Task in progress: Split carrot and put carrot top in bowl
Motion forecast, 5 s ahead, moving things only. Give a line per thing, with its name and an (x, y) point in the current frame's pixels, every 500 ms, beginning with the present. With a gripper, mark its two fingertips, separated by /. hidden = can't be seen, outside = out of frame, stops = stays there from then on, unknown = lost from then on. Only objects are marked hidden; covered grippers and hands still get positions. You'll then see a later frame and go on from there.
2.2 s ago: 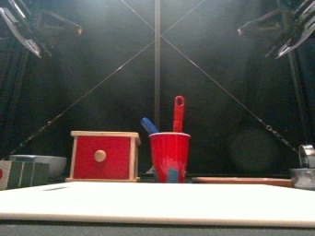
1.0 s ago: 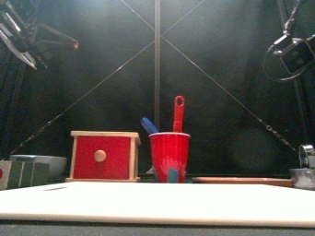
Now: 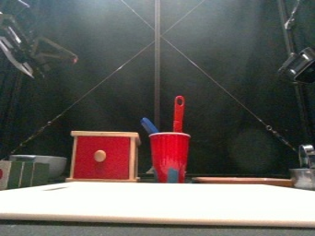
toy carrot top with green leaves: hidden hidden hidden (281, 161) (208, 103) (171, 78) (165, 69) (156, 68) (148, 83) (149, 94) (147, 100)
orange toy carrot segment: hidden hidden hidden hidden (231, 114) (183, 91) (173, 82) (165, 81) (162, 96) (163, 109) (163, 115)
left gripper: (77, 59)/(75, 62) (75, 63)/(74, 66) (75, 64)/(74, 67) (76, 64)/(75, 68) (80, 63)/(80, 73) (96, 65)/(96, 91) (111, 65)/(110, 90) (126, 65)/(123, 90) (135, 66)/(128, 95) (139, 73)/(129, 104) (149, 81)/(138, 110)
right gripper: outside outside outside outside (205, 108)/(224, 108) (167, 83)/(185, 87) (158, 72)/(176, 77) (149, 71)/(169, 76) (143, 85)/(164, 91) (144, 98)/(163, 102) (143, 105)/(162, 108)

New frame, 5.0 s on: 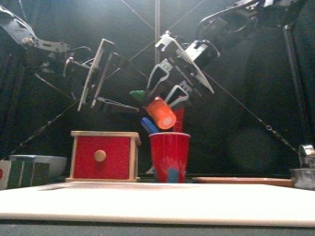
toy carrot top with green leaves: (147, 100) (147, 102) (145, 103) (143, 104) (142, 100) (140, 97) (140, 93) (141, 88) (141, 84) (139, 81) (137, 82)
orange toy carrot segment: (163, 116) (163, 117) (157, 122) (150, 126) (149, 121) (145, 117) (147, 112) (149, 106) (151, 101) (152, 97) (152, 97)
left gripper: (149, 82)/(139, 110) (146, 96)/(143, 106) (147, 96)/(144, 104) (148, 96)/(145, 102) (148, 92)/(146, 100) (147, 90)/(145, 98) (145, 85)/(144, 93) (144, 80)/(142, 88) (142, 75)/(140, 83) (141, 73)/(140, 80) (139, 74)/(137, 81)
right gripper: (143, 105)/(162, 108) (143, 107)/(162, 110) (147, 111)/(169, 120) (152, 115)/(176, 129) (142, 117)/(164, 128) (138, 118)/(156, 125) (138, 111)/(158, 118) (139, 103)/(160, 110) (139, 95)/(161, 103) (139, 99)/(161, 106) (140, 100)/(160, 105)

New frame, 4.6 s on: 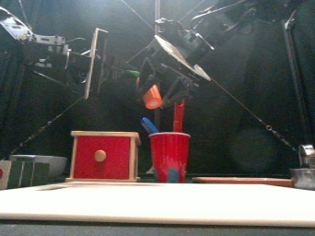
toy carrot top with green leaves: (139, 80) (137, 82) (135, 84) (132, 87) (127, 93) (113, 92) (85, 105) (58, 127) (41, 144) (34, 153) (31, 154)
orange toy carrot segment: (152, 97) (152, 97) (153, 97) (153, 98) (156, 100) (163, 109) (171, 116) (174, 118) (176, 118) (181, 114) (187, 111)
left gripper: (141, 72)/(140, 79) (138, 74)/(137, 81) (135, 76)/(133, 83) (131, 80)/(129, 87) (125, 85)/(123, 92) (111, 82)/(109, 88) (89, 92)/(87, 97) (66, 113)/(63, 117) (53, 125)/(49, 131) (52, 126)/(48, 132) (58, 117)/(55, 123)
right gripper: (139, 100)/(161, 107) (140, 100)/(160, 104) (140, 101)/(159, 101) (141, 101)/(159, 100) (142, 104)/(162, 104) (150, 113)/(172, 113) (159, 122)/(181, 120) (163, 125)/(185, 123) (164, 125)/(186, 123) (169, 120)/(191, 118) (175, 116)/(197, 115)

